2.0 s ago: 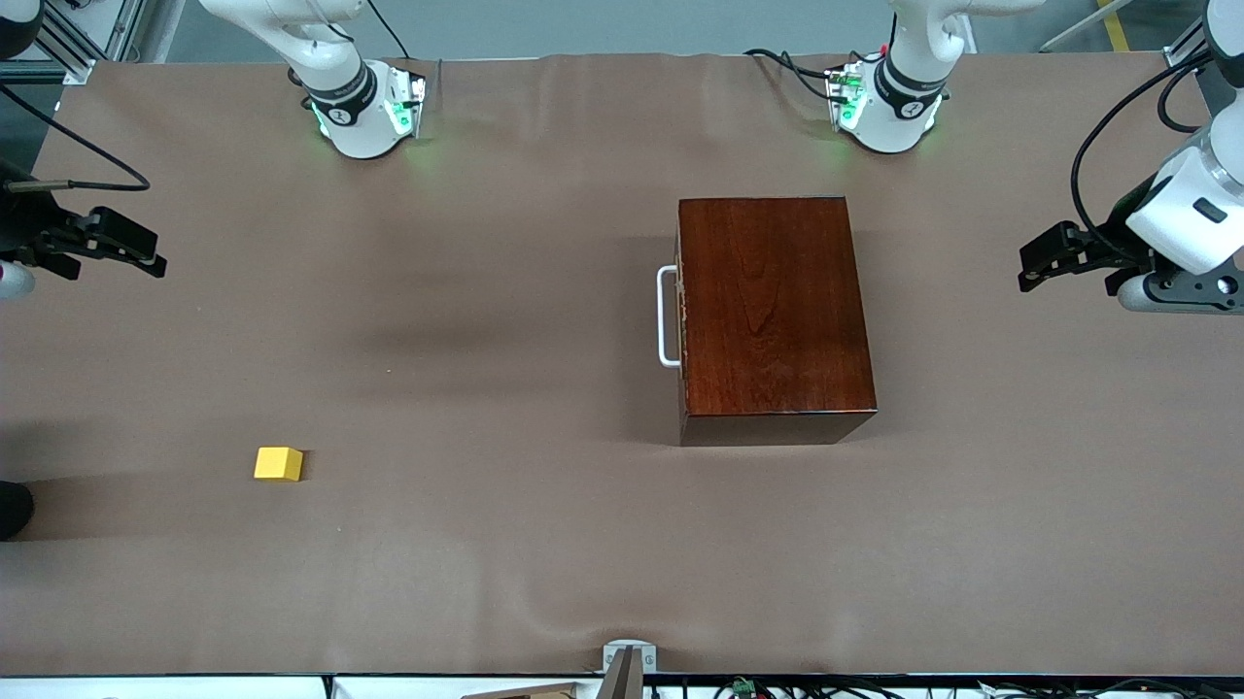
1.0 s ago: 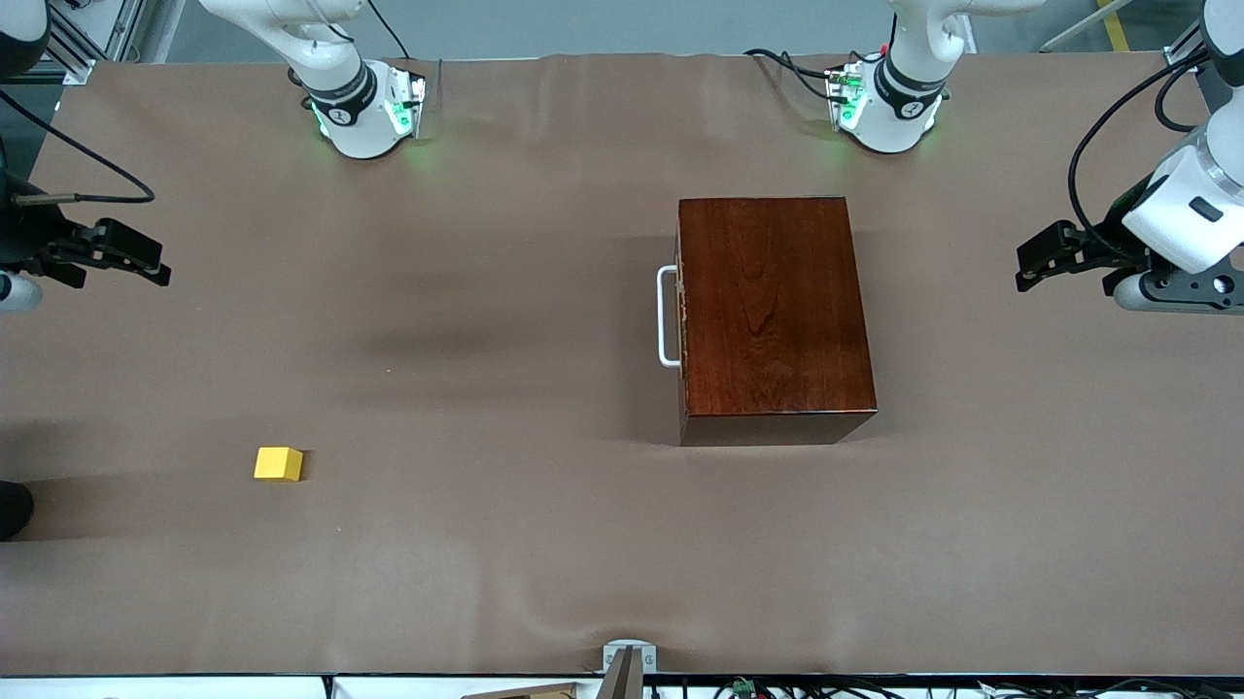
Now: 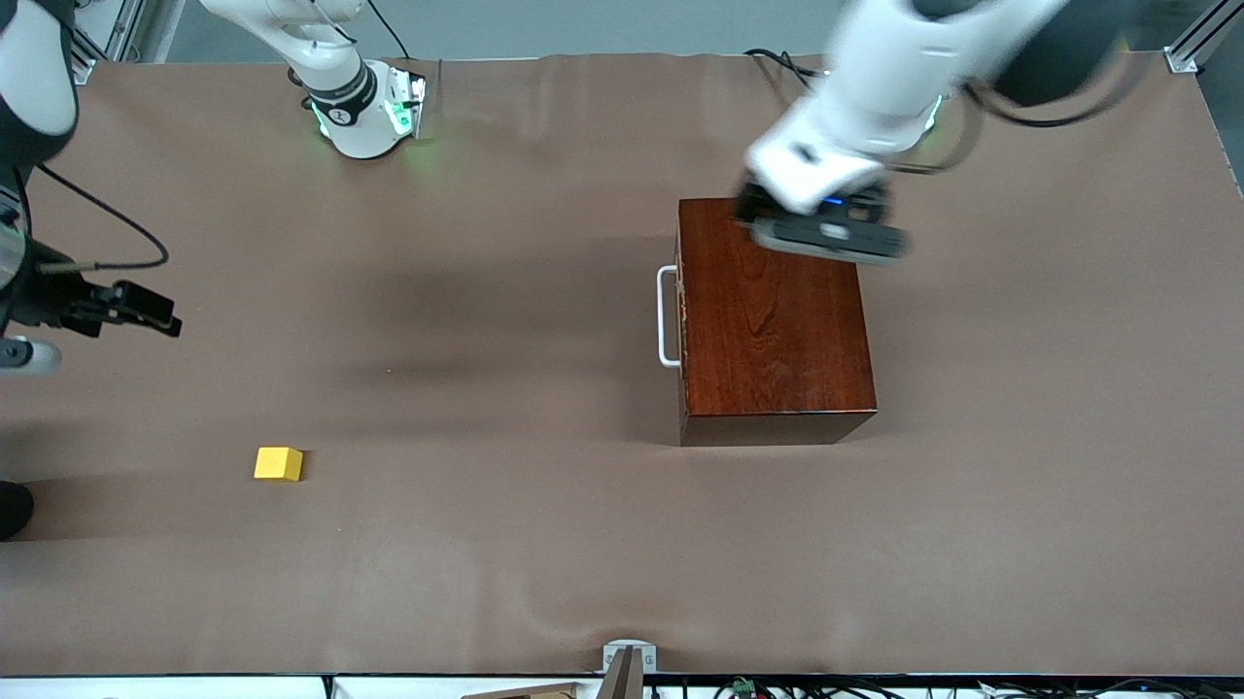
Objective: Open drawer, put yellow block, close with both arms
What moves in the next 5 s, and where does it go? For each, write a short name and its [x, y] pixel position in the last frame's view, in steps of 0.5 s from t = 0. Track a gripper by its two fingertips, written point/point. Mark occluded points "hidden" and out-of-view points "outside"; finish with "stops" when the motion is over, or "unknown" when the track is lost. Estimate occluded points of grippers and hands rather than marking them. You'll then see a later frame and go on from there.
yellow block: [278, 464] [278, 464] [278, 464] [278, 464] [278, 464] [278, 464] [278, 464] [272, 467] [249, 474] [210, 479] [171, 483]
wooden drawer with white handle: [760, 318] [760, 318] [760, 318] [760, 318] [760, 318] [760, 318] [755, 318] [740, 318] [719, 318] [714, 318] [697, 318]
robot's left gripper: [752, 237]/[827, 248] [584, 249]/[649, 251] [591, 291]/[649, 290] [613, 300]/[666, 298] [620, 305]/[672, 303] [615, 309]/[666, 308] [608, 315]/[660, 313] [585, 318]/[638, 318] [566, 315]/[620, 317] [562, 316]/[616, 317] [540, 314]/[595, 316]
robot's right gripper: [103, 331]/[176, 330] [139, 388]/[205, 389] [179, 432]/[236, 436] [187, 456]/[240, 456] [229, 468]/[280, 468] [246, 468]/[297, 468] [255, 463]/[301, 462] [262, 462]/[292, 461] [239, 474]/[270, 469] [196, 481]/[228, 468] [145, 485]/[179, 467]

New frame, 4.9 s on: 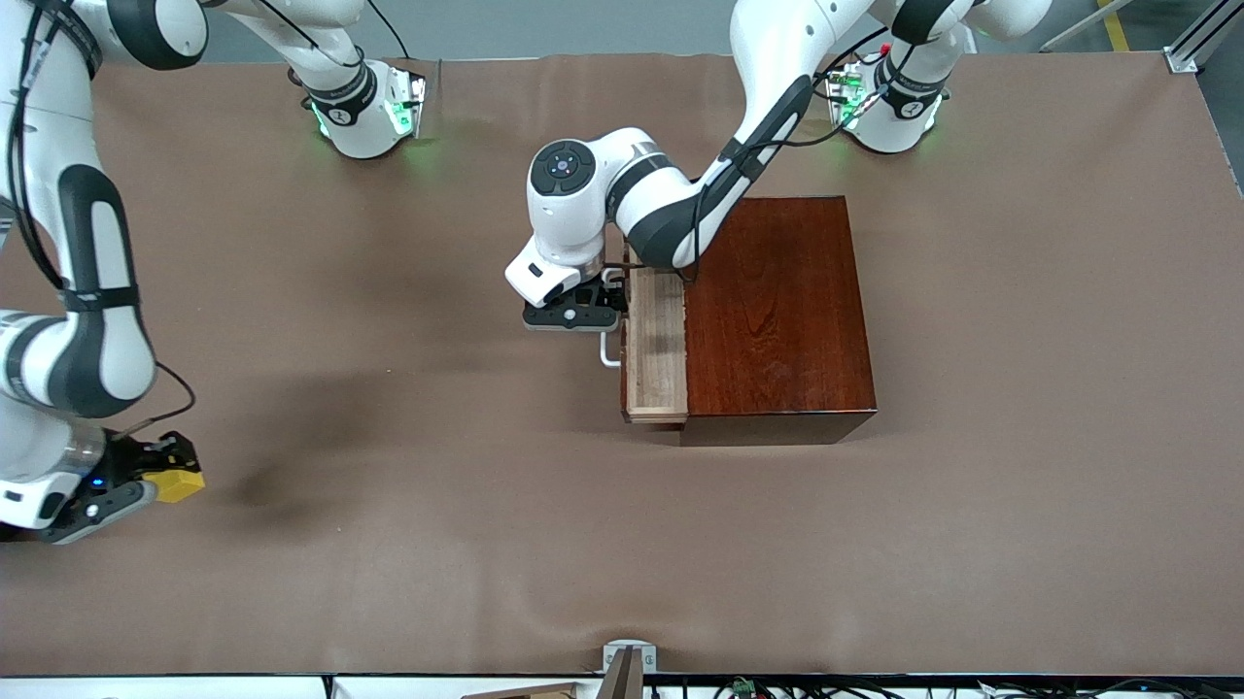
yellow block: [177, 482] [152, 487] [153, 486] [161, 485] [237, 481] [381, 449] [517, 397] [575, 362] [597, 349] [615, 342] [633, 334]
wooden drawer with white handle: [704, 318] [678, 318] stops
robot's left gripper: [549, 316]/[604, 317] [522, 307]/[577, 311] [505, 302]/[561, 308] [569, 305]/[636, 301] [852, 283]/[932, 270] [988, 285]/[1062, 271] [1012, 294]/[1085, 293] stops
robot's right gripper: [159, 484]/[192, 467] [136, 492]/[169, 468] [139, 496]/[167, 466] [143, 499]/[167, 466] [214, 512]/[228, 474] [378, 473]/[377, 436] [516, 414]/[513, 378] [566, 372]/[564, 336] [592, 352]/[589, 318] [617, 339]/[613, 306] [631, 345]/[626, 313]

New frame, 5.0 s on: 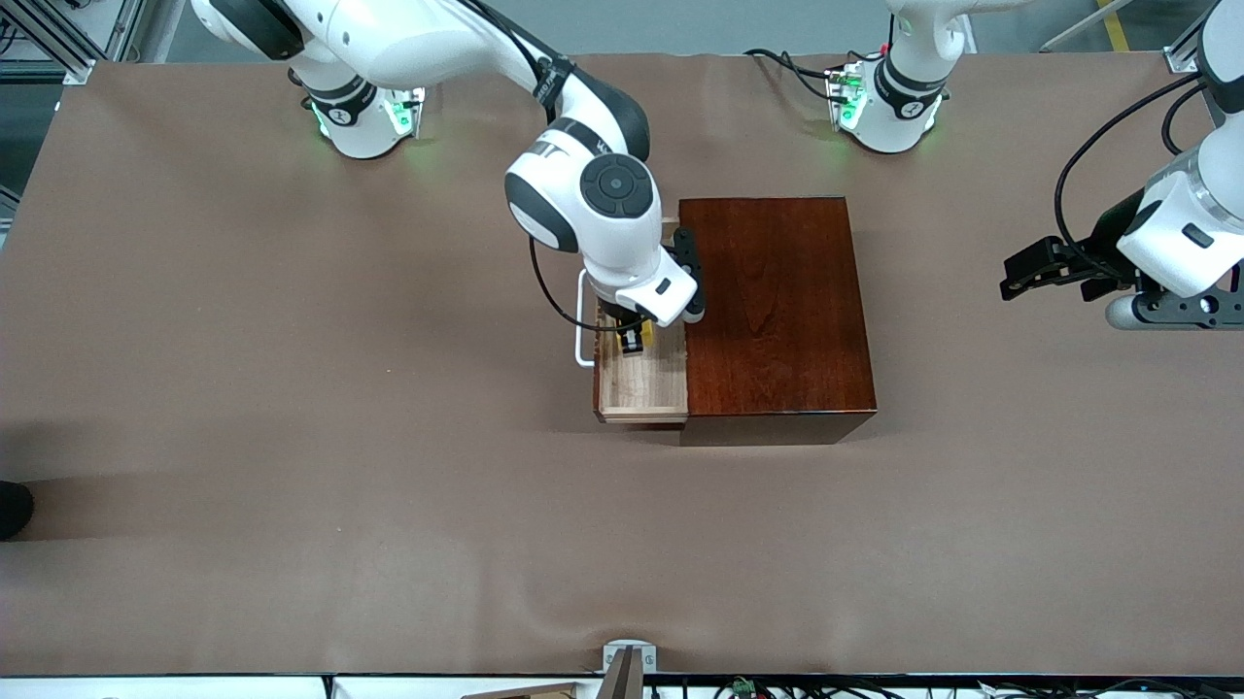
robot's left gripper: [1007, 293]/[1082, 294] [1007, 293]/[1082, 294] [1009, 294]/[1084, 294] [1003, 291]/[1078, 292] [966, 282]/[1043, 288] [806, 214]/[880, 242] [646, 186]/[699, 233] [561, 245]/[581, 303] [561, 273]/[565, 327] [575, 288]/[579, 340] [586, 296]/[587, 347]
robot's right gripper: [631, 345]/[626, 314] [632, 354]/[628, 324] [636, 363]/[630, 310] [606, 340]/[605, 282] [439, 412]/[466, 347] [285, 427]/[338, 368] [132, 367]/[208, 324] [134, 306]/[213, 287] [122, 269]/[195, 265] [116, 238]/[188, 237] [103, 247]/[176, 247]

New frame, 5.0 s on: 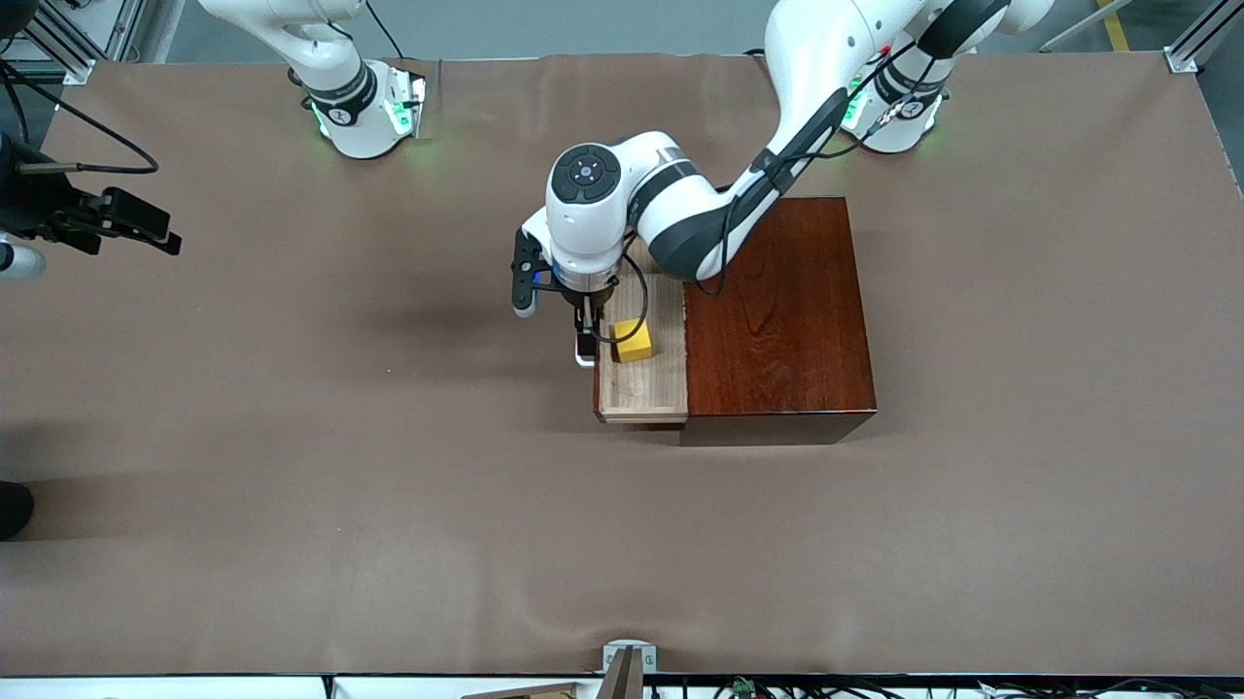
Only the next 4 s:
wooden drawer with white handle: [678, 318] [698, 318] [732, 318] [760, 318] stops
robot's left gripper: [587, 296]/[587, 347] [608, 293]/[608, 345] [651, 294]/[653, 347] [674, 292]/[678, 345] [657, 300]/[670, 351] [669, 302]/[722, 342] [865, 300]/[949, 320] [996, 276]/[1080, 277] [1026, 266]/[1106, 264]

